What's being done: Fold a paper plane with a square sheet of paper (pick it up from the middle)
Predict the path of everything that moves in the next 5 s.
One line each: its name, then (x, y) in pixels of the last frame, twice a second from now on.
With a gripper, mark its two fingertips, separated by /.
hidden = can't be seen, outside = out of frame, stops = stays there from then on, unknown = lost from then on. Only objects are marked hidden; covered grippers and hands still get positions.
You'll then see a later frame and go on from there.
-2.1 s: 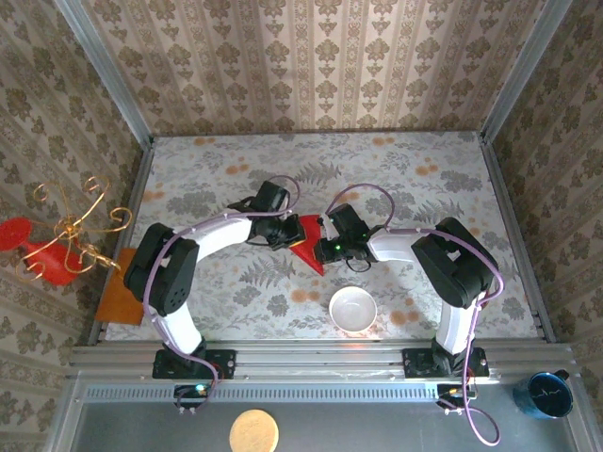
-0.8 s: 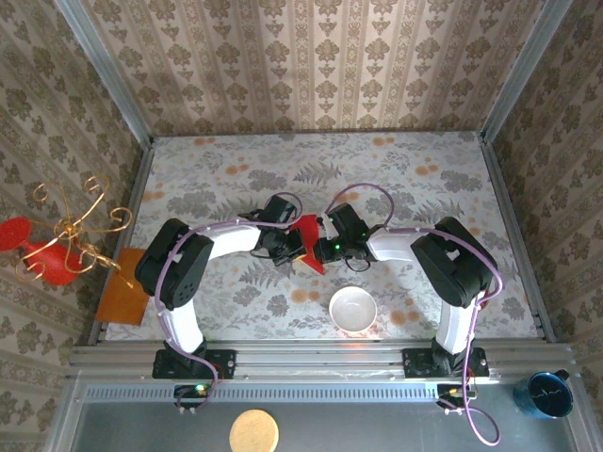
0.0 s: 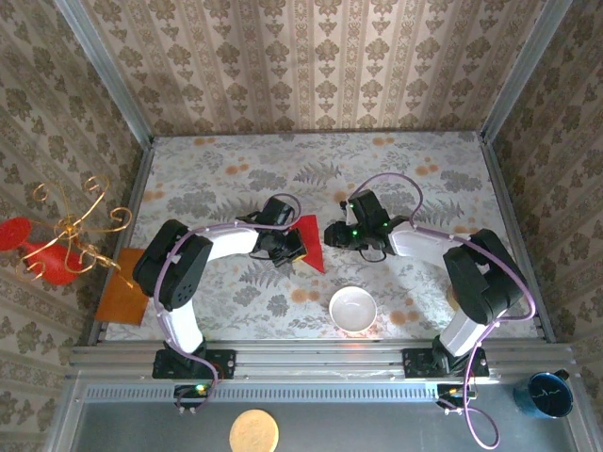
robot's left gripper: (303, 255)/(303, 255) (304, 254)/(304, 254) (304, 254)/(304, 254) (304, 254)/(304, 254) (304, 254)/(304, 254) (304, 253)/(304, 253) (304, 253)/(305, 253) (308, 245)/(308, 245) (309, 251)/(309, 251) (298, 247)/(298, 247) (280, 239)/(280, 239)
robot's right gripper: (327, 237)/(336, 239) (317, 254)/(319, 255) (313, 260)/(313, 260) (314, 263)/(315, 263) (322, 270)/(323, 270) (326, 267)/(327, 267) (320, 263)/(320, 263) stops

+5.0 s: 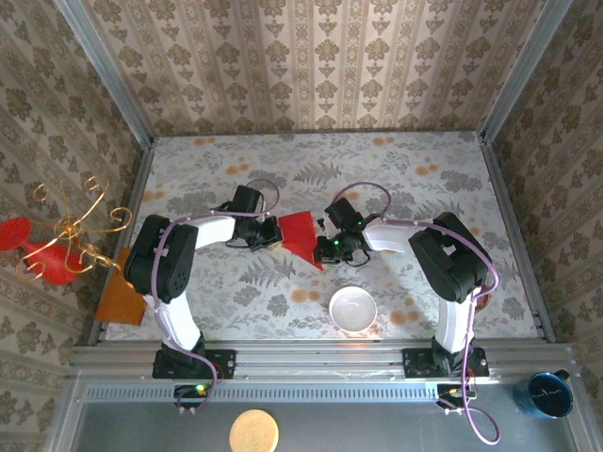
red folded paper: (299, 236) (300, 236) (301, 236) (306, 234) (315, 230) (318, 228) stops
robot's left gripper: (280, 239)/(280, 239) (296, 236)/(297, 236) (300, 249)/(300, 249) (278, 236)/(278, 236) (287, 224)/(292, 222) (292, 238)/(305, 232) (302, 237)/(314, 230) (305, 238)/(316, 231) (311, 235)/(320, 228) (315, 235)/(321, 230) (313, 228)/(316, 226)
robot's right gripper: (319, 260)/(319, 260) (319, 260)/(319, 260) (319, 260)/(320, 260) (320, 260)/(321, 260) (335, 241)/(341, 242) (334, 238)/(342, 240) (327, 233)/(334, 235) (330, 231)/(335, 232) (333, 235)/(337, 236) stops

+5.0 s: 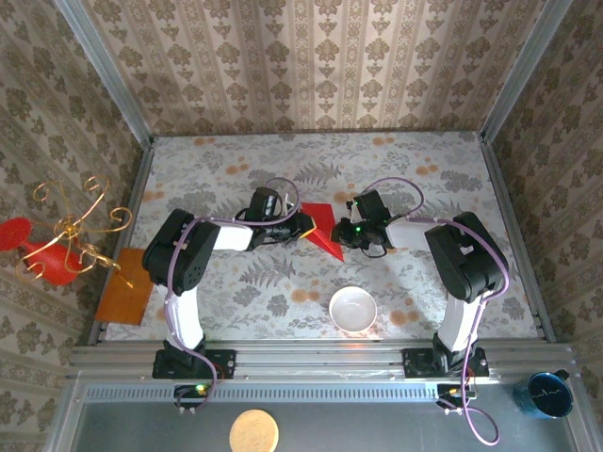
robot's left gripper: (313, 228)/(316, 226) (311, 229)/(311, 229) (313, 223)/(313, 223) (312, 227)/(312, 227) (312, 227)/(312, 227) (310, 226)/(313, 224) (283, 214)/(292, 207) (299, 229)/(307, 224) (308, 232)/(314, 229) (309, 236)/(318, 231) (306, 238)/(320, 232)
robot's right gripper: (333, 236)/(336, 237) (337, 225)/(346, 226) (328, 243)/(339, 238) (325, 243)/(335, 238) (328, 244)/(335, 240) (330, 242)/(333, 241) (329, 245)/(330, 245) stops

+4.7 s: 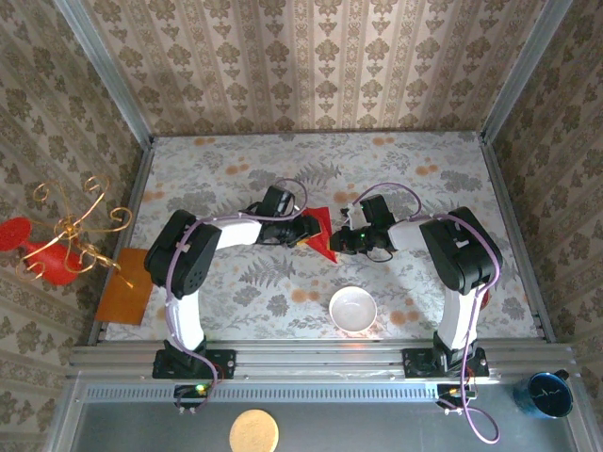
robot's left gripper: (308, 238)/(319, 232) (305, 239)/(320, 233) (305, 240)/(320, 234) (303, 228)/(317, 223) (321, 222)/(326, 220) (326, 225)/(328, 224) (322, 227)/(324, 226) stops
robot's right gripper: (328, 246)/(330, 246) (328, 246)/(331, 246) (330, 247)/(331, 247) (331, 247)/(332, 247) (332, 246)/(332, 247) (332, 246)/(333, 247) (332, 246)/(334, 247) (332, 245)/(335, 247) (335, 248)/(339, 250) (336, 250)/(340, 252) (335, 238)/(343, 239)

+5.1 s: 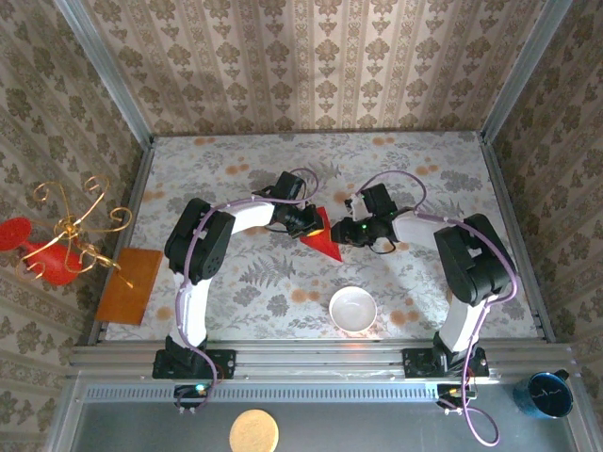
robot's left gripper: (321, 230)/(322, 229) (321, 230)/(323, 229) (321, 230)/(323, 229) (309, 220)/(312, 218) (311, 232)/(314, 230) (309, 237)/(314, 234) (311, 233)/(317, 229) (310, 236)/(323, 230) stops

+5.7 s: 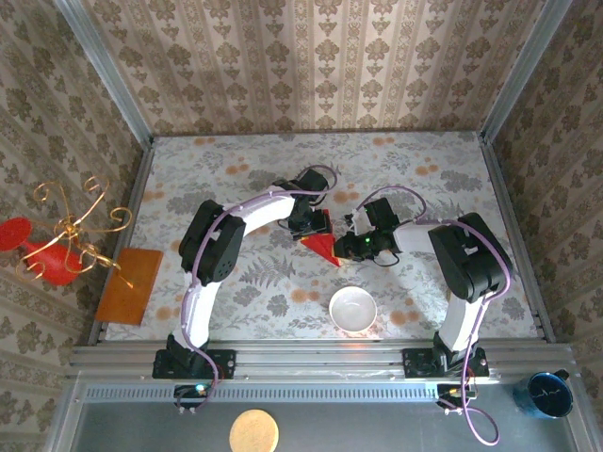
robot's left gripper: (306, 238)/(323, 234) (306, 238)/(323, 234) (306, 231)/(322, 227) (315, 221)/(322, 219) (327, 231)/(329, 230) stops

